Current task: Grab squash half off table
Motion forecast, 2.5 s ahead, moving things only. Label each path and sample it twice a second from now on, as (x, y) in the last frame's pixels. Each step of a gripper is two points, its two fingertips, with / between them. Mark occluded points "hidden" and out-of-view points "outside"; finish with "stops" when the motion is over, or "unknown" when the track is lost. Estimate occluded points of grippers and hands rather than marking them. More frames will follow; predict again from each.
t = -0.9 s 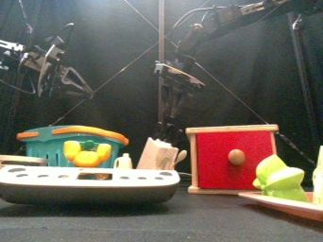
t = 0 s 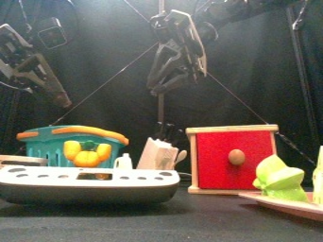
left gripper: (71, 103)/(67, 107) (83, 102)/(88, 121) (102, 126)/(98, 141) (101, 139)/(94, 151) (99, 152)/(89, 162) (97, 165)/(85, 172)
right gripper: (149, 88)/(153, 94) (156, 108)/(161, 113) (160, 105)/(165, 110) stops

